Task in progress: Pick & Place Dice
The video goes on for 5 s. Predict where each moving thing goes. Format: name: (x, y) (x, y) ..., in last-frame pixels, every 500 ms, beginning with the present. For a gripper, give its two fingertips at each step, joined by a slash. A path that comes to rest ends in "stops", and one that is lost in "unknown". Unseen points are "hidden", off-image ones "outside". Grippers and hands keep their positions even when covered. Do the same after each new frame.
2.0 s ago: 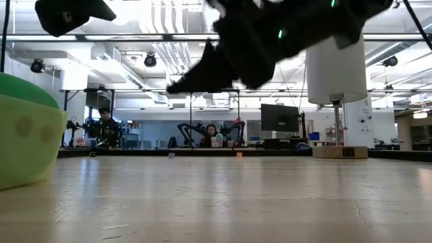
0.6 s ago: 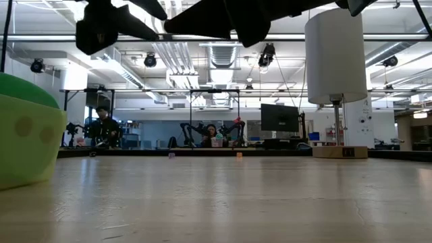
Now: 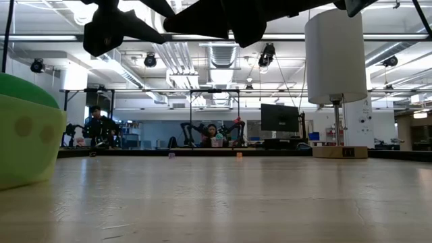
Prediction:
pink die: hidden hidden (171, 32) (171, 33) (168, 36) (99, 44) hidden hidden hidden hidden hidden
robot's left gripper: (165, 42)/(173, 19) (168, 39)/(176, 19) (176, 39)/(182, 23) (177, 35)/(180, 27) (172, 41)/(175, 33) (130, 42)/(131, 31) outside outside outside (17, 29)/(10, 11) (113, 35)/(116, 29)
robot's right gripper: (169, 26)/(171, 25) (169, 25)/(171, 24) (169, 26)/(171, 25) (167, 26)/(172, 25) (168, 16)/(174, 14) outside outside/(221, 5) outside/(221, 5) outside/(218, 5) (223, 16)/(225, 20) (246, 66)/(247, 67)

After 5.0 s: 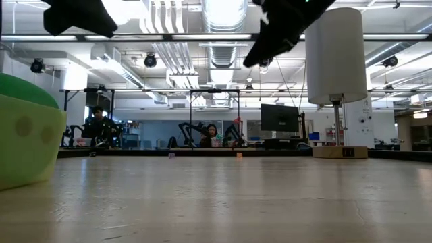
robot's left gripper: (113, 35)/(116, 29) (123, 61)/(128, 58) (105, 93)/(112, 93) (103, 100)/(109, 100) (105, 103)/(111, 103) (106, 113)/(112, 113) (99, 119)/(105, 119) (99, 118)/(105, 119) (99, 118)/(105, 119) (95, 123)/(103, 124) (88, 133)/(96, 133)
robot's right gripper: (246, 66)/(247, 67) (258, 89)/(258, 89) (258, 98)/(259, 97) (252, 96)/(254, 96) (246, 91)/(248, 91) stops

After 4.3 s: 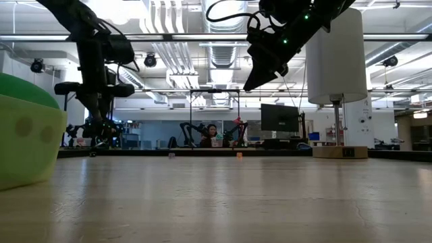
robot's left gripper: (97, 119)/(104, 120) (89, 130)/(97, 130) (86, 138)/(95, 139) (88, 141)/(103, 142) (86, 143)/(103, 144) (90, 147)/(106, 147) (90, 145)/(106, 145) (90, 145)/(104, 145) (95, 146)/(109, 146) (80, 148)/(98, 148) (81, 150)/(100, 148)

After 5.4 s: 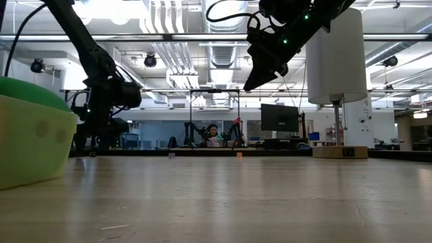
black die: (92, 154) (92, 154) (92, 154) (92, 154) (89, 154) (86, 154) (85, 155) (84, 155) (83, 154) (84, 151) (88, 148)
robot's left gripper: (80, 154)/(99, 151) (79, 155)/(100, 151) (79, 156)/(101, 151) (80, 156)/(99, 151) (80, 156)/(92, 153) (81, 156)/(89, 154) (81, 155)/(89, 154) (81, 155)/(86, 154) (82, 154)/(86, 153) (81, 151)/(85, 151) (86, 146)/(89, 145)

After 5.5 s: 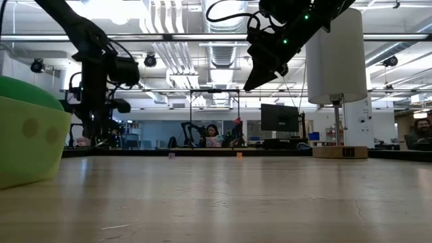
black die: (92, 136) (95, 124) (97, 119) (101, 118) (104, 117) (106, 117) (107, 117) (108, 117) (106, 117) stops
robot's left gripper: (90, 137)/(93, 136) (92, 125)/(96, 125) (96, 120)/(100, 119) (99, 118)/(103, 118) (103, 117)/(108, 116) (104, 117)/(108, 117) (104, 117)/(108, 117) (106, 117)/(109, 116) (106, 116)/(110, 115) (102, 117)/(105, 116) (102, 117)/(105, 116)

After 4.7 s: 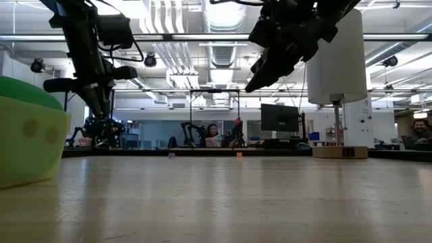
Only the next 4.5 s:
black die: (105, 117) (104, 117) (102, 117) (99, 116) (95, 116) (69, 97) hidden hidden hidden hidden
robot's left gripper: (102, 117)/(105, 116) (102, 117)/(105, 116) (98, 118)/(102, 117) (98, 118)/(102, 117) (92, 116)/(96, 115) (68, 96)/(71, 94) (10, 68)/(17, 63) outside outside outside

